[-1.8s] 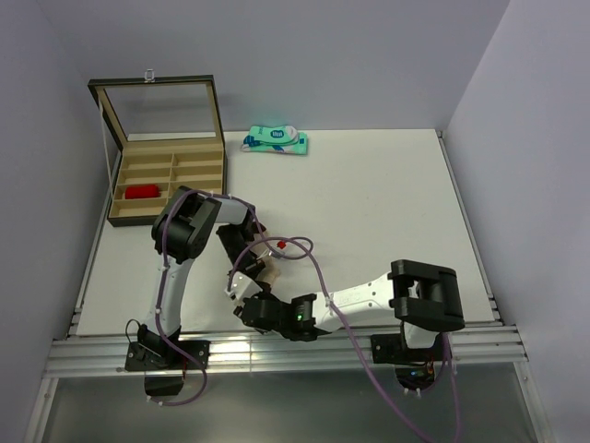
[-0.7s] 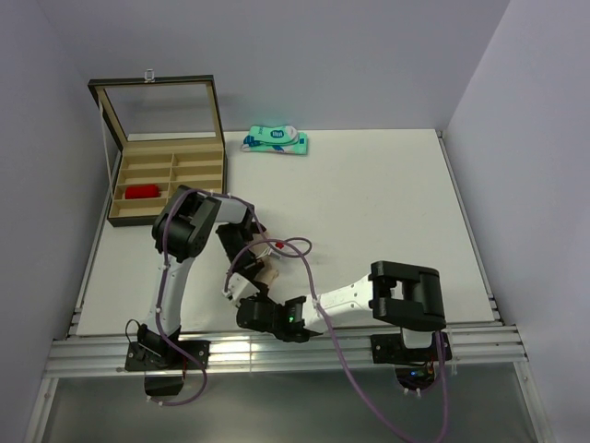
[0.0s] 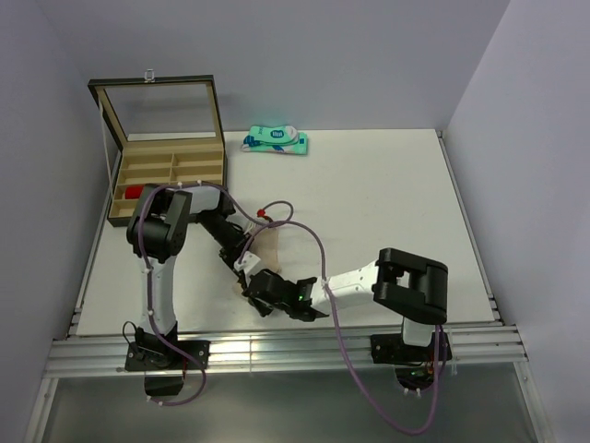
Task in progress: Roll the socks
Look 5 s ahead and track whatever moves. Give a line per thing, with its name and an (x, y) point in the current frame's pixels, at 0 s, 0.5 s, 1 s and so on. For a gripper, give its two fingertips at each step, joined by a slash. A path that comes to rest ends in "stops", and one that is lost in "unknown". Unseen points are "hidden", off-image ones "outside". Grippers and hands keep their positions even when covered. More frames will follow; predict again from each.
beige and brown socks: (261, 258) (257, 255) (257, 251) (258, 249) (259, 247) (260, 247) (261, 246) (264, 248) (260, 261) stops
robot's left gripper: (245, 278)/(246, 279) (230, 243)/(231, 245) (236, 250)/(239, 262) (250, 259)/(251, 275) (257, 276)/(256, 292) (261, 274)/(261, 282) (261, 277)/(261, 282) (257, 279)/(256, 282) (254, 292)/(254, 293) stops
robot's right gripper: (251, 300)/(252, 300) (252, 298)/(253, 297) (264, 282)/(264, 282) (265, 283)/(265, 283) (267, 283)/(267, 283) (267, 283)/(267, 283) (266, 279)/(273, 280) (290, 264)/(300, 264) (273, 282)/(284, 275) (256, 299)/(267, 287) (252, 302)/(263, 290)

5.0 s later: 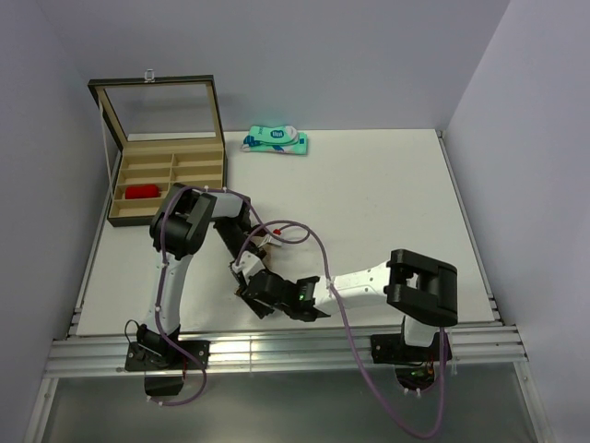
beige and brown socks: (259, 265) (259, 265) (259, 264) (256, 259) (253, 256) (253, 255) (253, 255) (256, 257) (260, 260) (253, 262) (247, 272)
robot's left gripper: (251, 295)/(251, 295) (250, 295)/(251, 295) (252, 289)/(253, 290) (249, 250)/(251, 253) (238, 248)/(241, 258) (256, 266)/(255, 282) (259, 272)/(257, 287) (261, 274)/(260, 281) (262, 282)/(261, 288) (248, 282)/(247, 286) (244, 293)/(243, 295)
robot's right gripper: (250, 302)/(261, 290) (250, 300)/(257, 291) (257, 292)/(257, 292) (257, 285)/(257, 285) (263, 280)/(263, 280) (266, 280)/(266, 280) (266, 280)/(267, 280) (267, 279)/(269, 280) (274, 267)/(282, 269) (295, 256)/(304, 256) (259, 282)/(269, 274)

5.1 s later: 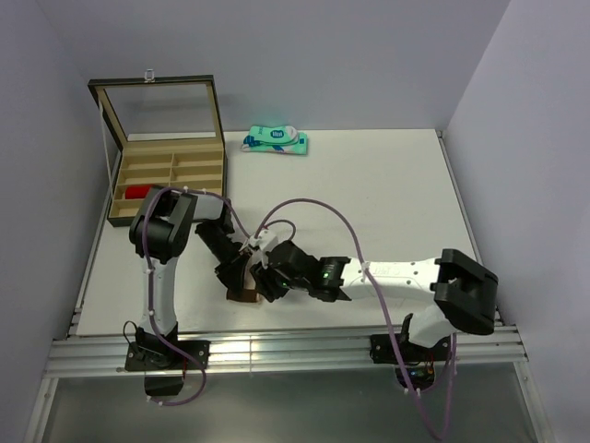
robot's left gripper: (242, 295)/(241, 297) (238, 299)/(238, 300) (238, 299)/(238, 300) (247, 280)/(247, 282) (247, 273)/(247, 274) (243, 281)/(243, 283) (242, 262)/(241, 265) (244, 259)/(244, 261) (246, 261)/(246, 262) (247, 258)/(248, 261) (242, 233)/(245, 237)
robot's right gripper: (256, 288)/(265, 278) (244, 302)/(252, 289) (247, 301)/(247, 301) (254, 293)/(254, 293) (255, 289)/(255, 289) (254, 294)/(254, 294) (255, 298)/(256, 298) (255, 300)/(256, 299) (253, 302)/(254, 302) (246, 302)/(246, 301) (247, 300)/(247, 300)

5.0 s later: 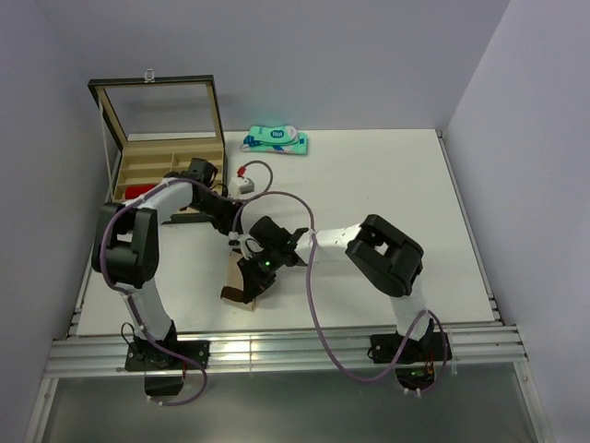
beige and brown socks: (240, 276) (242, 274) (244, 272) (245, 271) (247, 271) (248, 270) (248, 270) (248, 271) (248, 272) (248, 272) (254, 271)
robot's left gripper: (241, 231)/(243, 236) (215, 226)/(219, 233) (226, 255)/(229, 271) (242, 270)/(242, 289) (246, 282)/(244, 299) (248, 286)/(247, 288) (249, 288)/(248, 290) stops
robot's right gripper: (247, 300)/(247, 300) (248, 299)/(249, 298) (256, 291)/(257, 291) (257, 290)/(258, 290) (257, 290)/(258, 290) (258, 289)/(261, 289) (268, 263)/(277, 262) (248, 243)/(259, 242) (244, 250)/(254, 248) (243, 255)/(247, 255) (260, 254)/(260, 254)

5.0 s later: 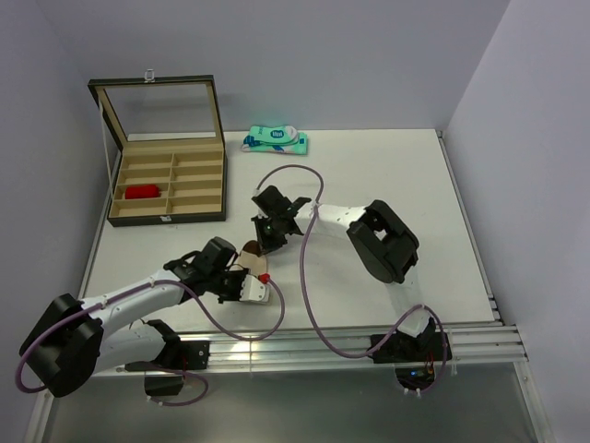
beige and brown socks: (254, 271) (267, 273) (268, 273) (268, 275) (257, 291) (250, 297) hidden hidden hidden (250, 295) (250, 295)
robot's left gripper: (250, 292)/(250, 294) (259, 293)/(258, 295) (255, 291)/(254, 293) (256, 297)/(255, 298) (246, 310)/(246, 311) (238, 311)/(238, 312) stops
robot's right gripper: (260, 254)/(260, 254) (275, 252)/(275, 252) (277, 250)/(277, 250) (276, 253)/(276, 253) (281, 248)/(290, 247) (270, 254)/(282, 250) (240, 291)/(251, 281) (249, 292)/(263, 281) (255, 299)/(271, 287) (238, 327)/(251, 312) (234, 325)/(246, 310)

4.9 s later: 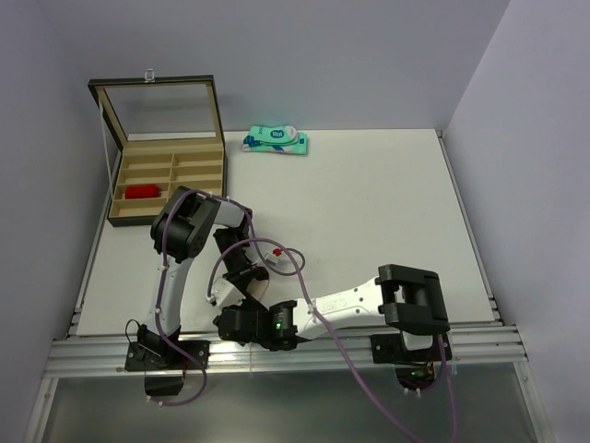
beige and brown socks: (250, 295) (250, 295) (251, 294) (254, 286) (255, 282) (253, 278) (251, 276) stops
robot's left gripper: (238, 310)/(238, 311) (238, 309)/(238, 310) (239, 309)/(239, 309) (242, 299)/(242, 300) (247, 280)/(247, 282) (242, 236)/(244, 239) (206, 198)/(210, 203) (217, 230)/(224, 244) (230, 257)/(232, 278) (240, 269)/(239, 288) (241, 268)/(241, 283)
robot's right gripper: (233, 325)/(246, 310) (236, 321)/(247, 308) (241, 312)/(247, 305) (246, 303)/(247, 302) (248, 299)/(249, 298) (251, 300)/(252, 299) (253, 287)/(255, 286) (249, 282)/(250, 281) (250, 279)/(251, 279) stops

